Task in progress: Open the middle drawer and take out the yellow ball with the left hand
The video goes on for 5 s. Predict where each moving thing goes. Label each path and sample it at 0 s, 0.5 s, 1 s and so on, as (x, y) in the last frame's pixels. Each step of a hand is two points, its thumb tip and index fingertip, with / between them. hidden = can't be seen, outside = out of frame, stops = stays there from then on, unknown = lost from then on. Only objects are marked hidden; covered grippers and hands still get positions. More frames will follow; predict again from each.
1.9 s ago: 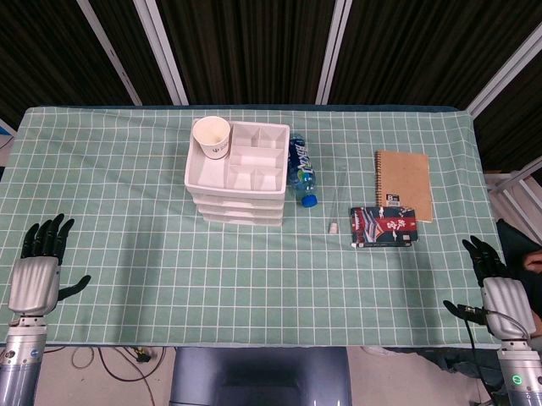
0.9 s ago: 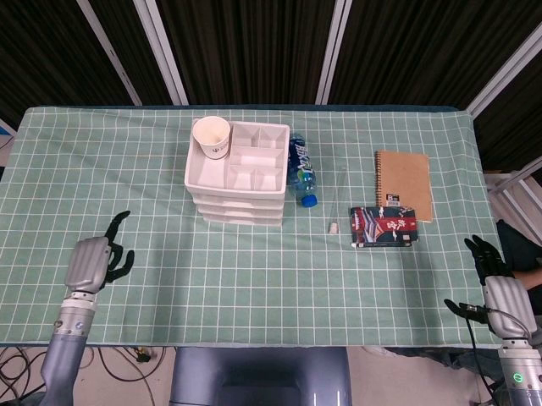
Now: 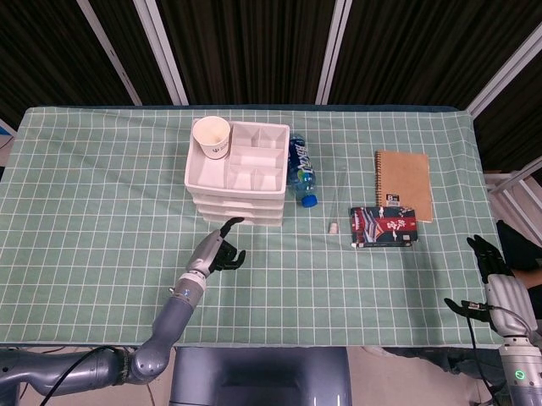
yellow ball: hidden hidden hidden hidden hidden hidden (244, 216) (244, 216) (244, 216) (243, 221) (241, 236)
clear plastic drawer: (240, 192) (240, 192) (240, 192) (240, 192) (241, 195) (242, 201) (241, 206) (241, 206) (241, 206) (241, 213) (240, 226)
left hand: (244, 251)/(243, 219) (251, 245)/(248, 215) (252, 244)/(251, 214) (254, 243)/(252, 214) (255, 244)/(254, 217) (254, 247)/(256, 224) (245, 257)/(248, 232) (234, 258)/(240, 229) (226, 245)/(233, 221) (221, 244)/(227, 228) (217, 257)/(223, 244)

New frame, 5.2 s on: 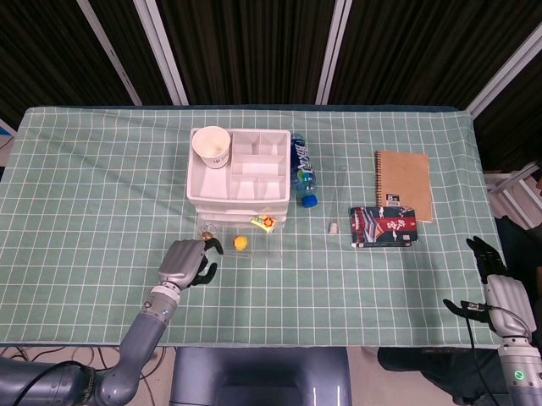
yellow ball: (240, 243) (242, 246) (242, 247) (242, 247) (242, 247) (242, 248) (242, 249) (243, 247) (239, 240) (200, 236) (153, 245)
left hand: (215, 264)/(222, 252) (221, 274)/(226, 249) (227, 264)/(238, 236) (226, 248)/(246, 223) (231, 248)/(254, 224) (236, 252)/(256, 231) (238, 252)/(255, 236) (238, 251)/(254, 236) (233, 245)/(250, 228) (194, 242)/(208, 223) (146, 253)/(157, 234)

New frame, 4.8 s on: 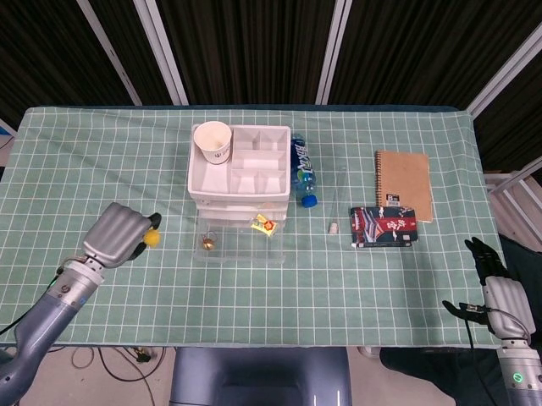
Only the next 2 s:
yellow ball: (152, 238) (154, 257) (158, 272) stops
left hand: (145, 245)/(156, 226) (148, 263)/(159, 246) (153, 277)/(164, 261) (152, 283)/(167, 249) (129, 267)/(130, 216)

